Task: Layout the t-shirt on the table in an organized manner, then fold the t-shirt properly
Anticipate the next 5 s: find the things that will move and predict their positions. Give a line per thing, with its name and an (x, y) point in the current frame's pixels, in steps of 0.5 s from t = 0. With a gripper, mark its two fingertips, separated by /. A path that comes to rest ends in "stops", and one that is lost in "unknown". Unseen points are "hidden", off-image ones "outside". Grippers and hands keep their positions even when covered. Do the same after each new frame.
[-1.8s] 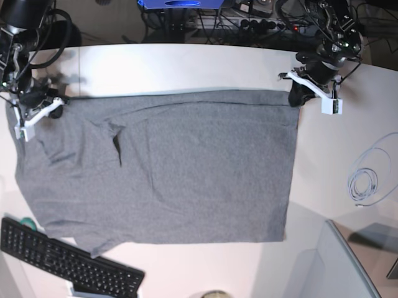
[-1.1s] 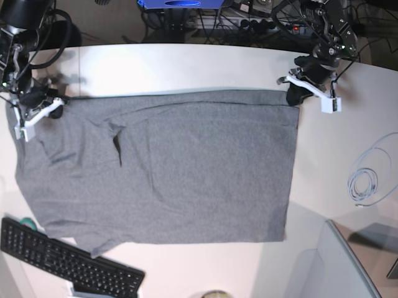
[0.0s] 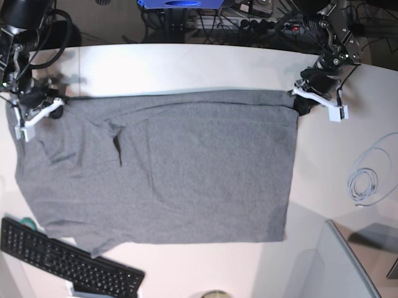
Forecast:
grey t-shirt: (158, 169) (158, 169) (158, 169) (158, 169) (158, 169) (158, 169) (160, 163) (161, 160) stops
robot's left gripper: (297, 115)/(297, 115) (281, 126)/(281, 126) (282, 113)/(282, 113) (274, 127)/(273, 127) (280, 131)/(280, 131) (286, 112)/(286, 112) (299, 101)/(299, 101) (305, 99)/(305, 99) (299, 87)/(299, 87) (318, 88)/(318, 88) (366, 59)/(366, 59)
robot's right gripper: (57, 118)/(57, 118) (57, 118)/(57, 118) (57, 120)/(57, 119) (57, 120)/(57, 120) (57, 120)/(57, 120) (57, 120)/(56, 119) (56, 112)/(55, 112) (52, 112)/(51, 112) (56, 95)/(55, 95) (90, 123)/(89, 123) (129, 124)/(108, 130)

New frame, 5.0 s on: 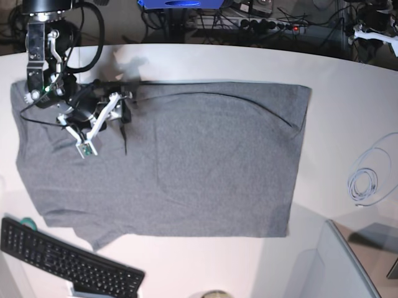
robot's left gripper: (366, 59)/(366, 59) (364, 57)/(364, 57) (364, 57)/(364, 57) (364, 57)/(364, 57) (340, 78)/(340, 78) (299, 119)/(299, 119) (307, 115)/(307, 115) (321, 98)/(321, 98) (318, 97)/(318, 97) (315, 93)/(314, 93) (315, 93)/(315, 93)
robot's right gripper: (129, 124)/(108, 130) (123, 125)/(119, 126) (115, 133)/(114, 133) (110, 135)/(109, 135) (78, 145)/(66, 142) (36, 112)/(36, 112) (31, 117)/(31, 117) (24, 129)/(10, 125) (36, 134)/(22, 131) (37, 119)/(24, 117) (31, 118)/(29, 118)

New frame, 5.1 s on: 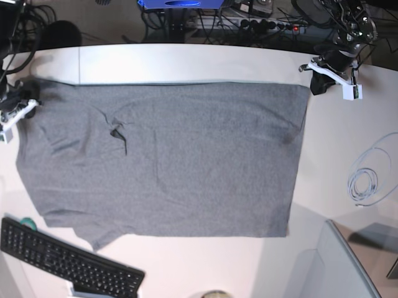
robot's left gripper: (315, 93)/(315, 93) (315, 93)/(315, 93) (327, 92)/(327, 92) (333, 90)/(333, 90) (340, 99)/(340, 99) (309, 157)/(285, 152) (283, 145)/(262, 137) (287, 142)/(286, 141) (290, 142)/(289, 142) (290, 142)/(289, 142) (296, 138)/(290, 138)
robot's right gripper: (31, 119)/(29, 118) (27, 131)/(26, 131) (29, 131)/(27, 131) (28, 135)/(26, 135) (31, 134)/(28, 134) (40, 145)/(15, 146) (43, 144)/(18, 144) (49, 140)/(24, 141) (71, 134)/(46, 135) (58, 130)/(55, 130) (62, 130)/(51, 130)

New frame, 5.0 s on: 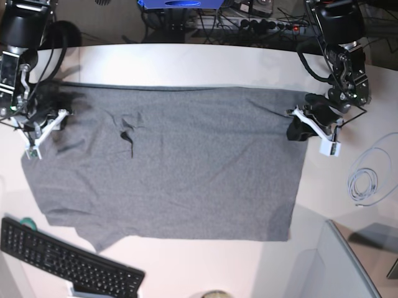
grey t-shirt: (164, 162) (164, 162) (164, 162) (164, 162) (164, 162) (163, 162) (163, 161) (162, 152) stops
robot's left gripper: (296, 138)/(290, 138) (335, 139)/(320, 139) (322, 111)/(322, 111) (333, 96)/(333, 97) (300, 114)/(300, 114) (299, 93)/(299, 93) (295, 112)/(295, 112) (303, 86)/(303, 86) (299, 104)/(299, 104) (304, 84)/(304, 84) (329, 86)/(329, 86)
robot's right gripper: (62, 130)/(51, 130) (44, 145)/(20, 144) (59, 133)/(35, 131) (60, 126)/(41, 123) (44, 112)/(44, 112) (42, 113)/(42, 113) (40, 113)/(39, 113) (37, 97)/(36, 97) (35, 107)/(34, 107) (33, 106)/(32, 106) (67, 161)/(44, 160)

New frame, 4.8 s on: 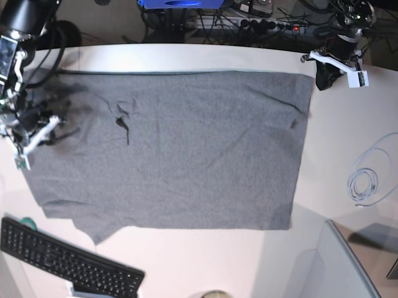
robot's left gripper: (321, 88)/(321, 88) (337, 76)/(337, 76) (334, 73)/(334, 73) (334, 73)/(334, 73) (335, 74)/(335, 74) (336, 103)/(336, 103) (309, 144)/(292, 142) (288, 131)/(288, 131) (292, 135)/(291, 135) (298, 148)/(298, 148) (303, 150)/(303, 150)
robot's right gripper: (51, 145)/(43, 145) (73, 152)/(48, 150) (58, 151)/(58, 151) (52, 163)/(52, 163) (61, 168)/(39, 169) (196, 123)/(176, 141) (129, 125)/(106, 136) (121, 126)/(98, 135) (121, 126)/(98, 134) (122, 120)/(99, 129) (122, 120)/(99, 129)

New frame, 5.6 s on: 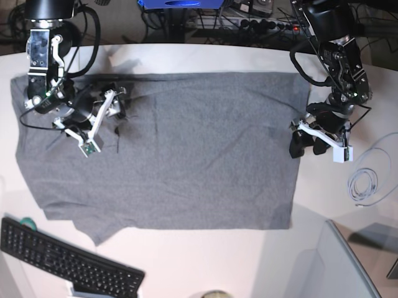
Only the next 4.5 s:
robot's left gripper: (314, 153)/(294, 155) (362, 98)/(338, 110) (357, 80)/(336, 94) (370, 79)/(349, 93) (377, 74)/(357, 89) (377, 74)/(357, 89) (377, 74)/(357, 89) (377, 62)/(358, 77) (369, 65)/(350, 80) (372, 66)/(352, 81)
robot's right gripper: (122, 120)/(99, 129) (105, 121)/(82, 127) (104, 136)/(80, 139) (76, 138)/(53, 136) (65, 135)/(43, 132) (65, 135)/(42, 132) (64, 136)/(42, 132) (65, 136)/(42, 133) (84, 138)/(62, 135) (84, 137)/(62, 134)

